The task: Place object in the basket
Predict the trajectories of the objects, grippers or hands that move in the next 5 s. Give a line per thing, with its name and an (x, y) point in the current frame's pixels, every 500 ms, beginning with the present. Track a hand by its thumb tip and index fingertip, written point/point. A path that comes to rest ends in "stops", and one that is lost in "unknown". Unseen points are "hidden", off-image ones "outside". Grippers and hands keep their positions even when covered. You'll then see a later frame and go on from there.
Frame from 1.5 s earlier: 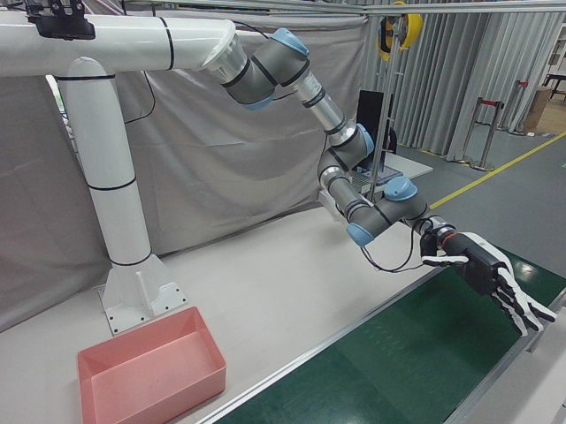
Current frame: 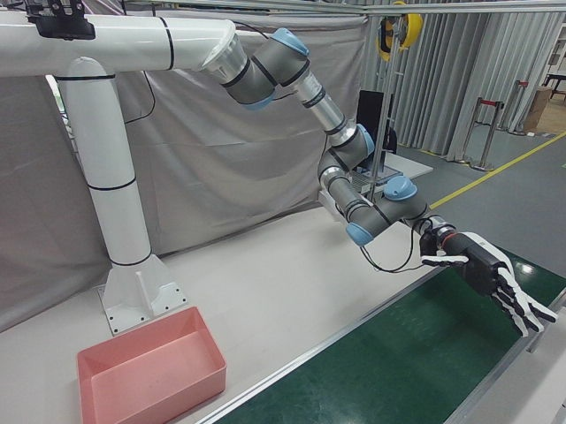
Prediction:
five-fingered robot hand: (422, 260)/(527, 335) (422, 260)/(527, 335) (422, 260)/(526, 336) (421, 261)/(525, 338) (420, 261)/(524, 340) (418, 265)/(522, 344) (416, 268)/(520, 348) (416, 268)/(519, 349) (415, 269)/(518, 351) (415, 271)/(517, 353) (415, 274)/(517, 356)

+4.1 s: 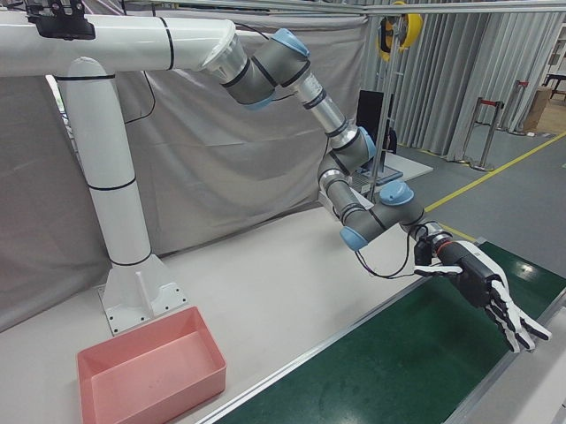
plastic bottle with yellow cap: hidden hidden hidden hidden hidden (225, 422) (236, 422) (258, 422) (276, 417) (293, 411) (309, 404)
five-fingered robot hand: (415, 269)/(517, 352) (415, 272)/(517, 354) (416, 274)/(518, 356) (417, 277)/(520, 359) (410, 290)/(510, 376) (404, 296)/(501, 388) (397, 299)/(495, 397) (386, 304)/(487, 411) (363, 318)/(457, 419) (339, 331)/(425, 422) (320, 340)/(399, 422)

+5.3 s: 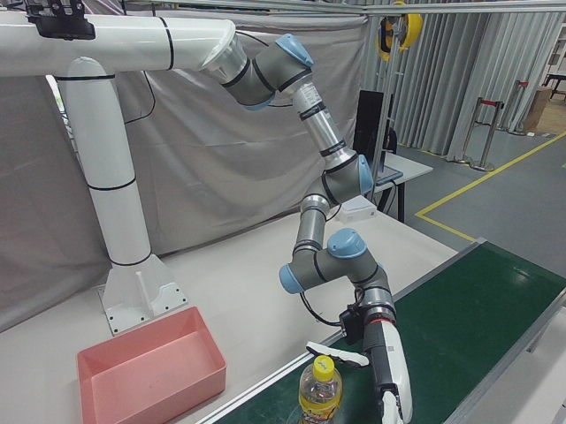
plastic bottle with yellow cap: (319, 399) (329, 400) (301, 396) (239, 386) (177, 376) (126, 361) (87, 344) (90, 367) (93, 391) (96, 413) (97, 414)
five-fingered robot hand: (307, 345)/(381, 422) (296, 366)/(344, 422) (265, 370)/(291, 421) (216, 360)/(223, 415) (166, 350)/(155, 408) (124, 337)/(99, 392) (89, 320)/(56, 367) (97, 312)/(60, 365) (105, 303)/(65, 364) (114, 294)/(69, 362) (120, 277)/(66, 346)

